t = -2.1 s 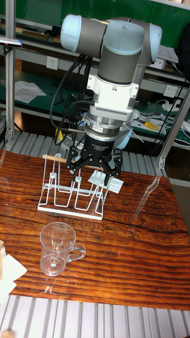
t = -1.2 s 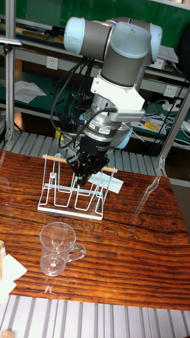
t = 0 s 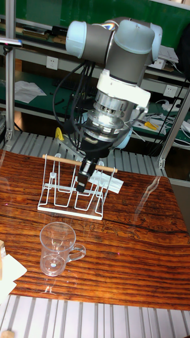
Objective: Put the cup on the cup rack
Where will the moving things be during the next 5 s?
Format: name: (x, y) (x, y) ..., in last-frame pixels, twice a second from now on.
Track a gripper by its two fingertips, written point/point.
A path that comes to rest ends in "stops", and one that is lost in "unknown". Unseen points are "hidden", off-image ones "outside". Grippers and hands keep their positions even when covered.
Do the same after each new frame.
black two-finger gripper: (80, 191)/(80, 190) (80, 194)/(80, 192) (82, 195)/(81, 194) (81, 195)/(79, 194) (79, 195)/(77, 194) (78, 195)/(76, 194) (78, 196)/(76, 195) (81, 198)/(80, 197) (89, 202)/(88, 201) (99, 210)/(98, 209) (105, 217)/(104, 215)

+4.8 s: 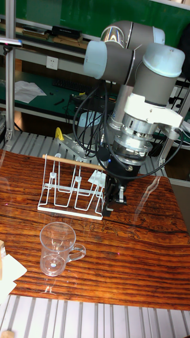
black two-finger gripper: (106, 216)/(106, 214) (102, 218)/(101, 216) (100, 219)/(99, 217) (99, 216)/(98, 214) (97, 214)/(96, 212) (94, 213)/(93, 212) (91, 213)/(90, 211) (89, 214)/(88, 212) (92, 217)/(91, 214) (94, 220)/(94, 217) (93, 229)/(93, 224)

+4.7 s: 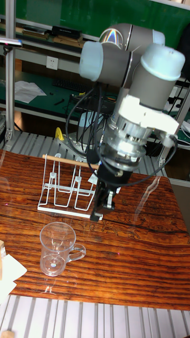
black two-finger gripper: (94, 221)/(94, 218) (92, 235)/(92, 228) (90, 247)/(90, 238) (87, 253)/(87, 244) (84, 258)/(83, 250) (82, 259)/(82, 249) (81, 258)/(81, 247) (81, 256)/(81, 245) (82, 253)/(82, 242) (83, 250)/(83, 240) (83, 248)/(82, 238)

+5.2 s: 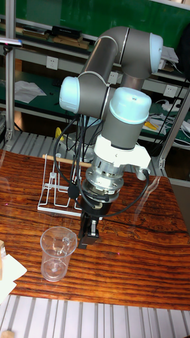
black two-finger gripper: (82, 248)/(82, 238) (84, 248)/(82, 235) (85, 247)/(81, 234) (84, 246)/(79, 234) (83, 246)/(77, 233) (82, 244)/(75, 232) (82, 242)/(75, 229) (81, 239)/(74, 227) (80, 238)/(73, 227) (79, 239)/(71, 228) (79, 242)/(70, 231)

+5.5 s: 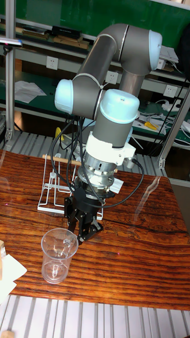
clear plastic cup with handle: (58, 255) (59, 254) (59, 253) (60, 252) (61, 251) (66, 248) (73, 244) (80, 240) (95, 233) (110, 226) (117, 221)
black two-finger gripper: (78, 244)/(69, 234) (78, 246)/(71, 238) (78, 248)/(73, 242) (78, 249)/(75, 246) (81, 250)/(79, 247) (86, 248)/(85, 246) (94, 245)/(93, 244) (100, 243)/(101, 241) (113, 237)/(113, 236) (125, 232)/(126, 230) (131, 227)/(132, 226)

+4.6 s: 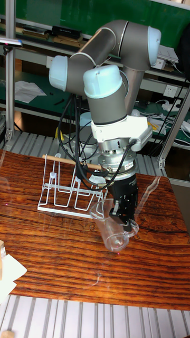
clear plastic cup with handle: (113, 225) (118, 220) (124, 214) (129, 210) (133, 207) (134, 204) (131, 199) (135, 194) (140, 189) (147, 182) (154, 175)
black two-finger gripper: (127, 231)/(129, 229) (132, 226)/(133, 225) (137, 220)/(139, 219) (142, 215)/(144, 214) (146, 212)/(148, 211) (147, 210)/(149, 208) (144, 205)/(145, 203) (147, 200)/(149, 199) (151, 194)/(153, 193) (157, 187)/(158, 185) (162, 180)/(163, 178)

